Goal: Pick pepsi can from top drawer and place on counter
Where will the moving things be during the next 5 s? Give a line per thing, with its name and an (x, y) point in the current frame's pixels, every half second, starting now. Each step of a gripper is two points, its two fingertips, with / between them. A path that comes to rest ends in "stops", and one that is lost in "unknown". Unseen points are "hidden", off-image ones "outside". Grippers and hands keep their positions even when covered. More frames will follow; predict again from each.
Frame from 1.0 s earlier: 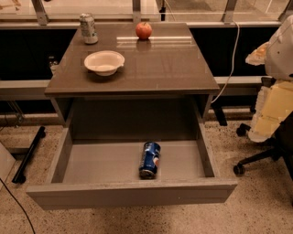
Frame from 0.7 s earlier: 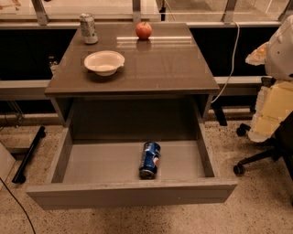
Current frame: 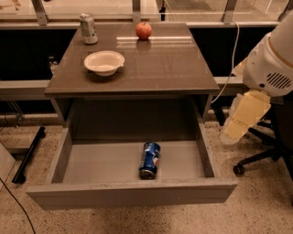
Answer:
robot gripper with yellow fingers: (227, 141)/(233, 72) (208, 137)/(228, 79) (195, 137)/(219, 85) (190, 138)/(216, 90) (182, 139)/(211, 97) (169, 140)/(203, 108) (157, 142)/(196, 118) (148, 145)/(190, 127) (143, 147)/(188, 133) (142, 147)/(188, 138) (144, 150)/(184, 146)

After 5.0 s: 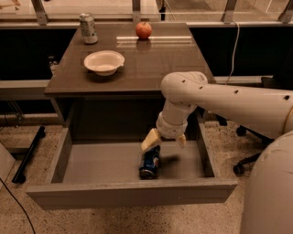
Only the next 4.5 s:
blue pepsi can: (150, 160) (159, 161) (161, 161) (160, 161) (161, 161) (168, 151) (176, 136) (189, 117) (198, 127) (131, 156)
robot gripper with yellow fingers: (144, 150)/(184, 146) (151, 153)/(174, 152) (153, 153)/(172, 152) (152, 154)/(171, 153) (153, 154)/(173, 154) (162, 144)/(181, 143) (173, 130)/(189, 128) (190, 96)/(200, 94) (206, 62)/(207, 59) (203, 52)/(204, 47)

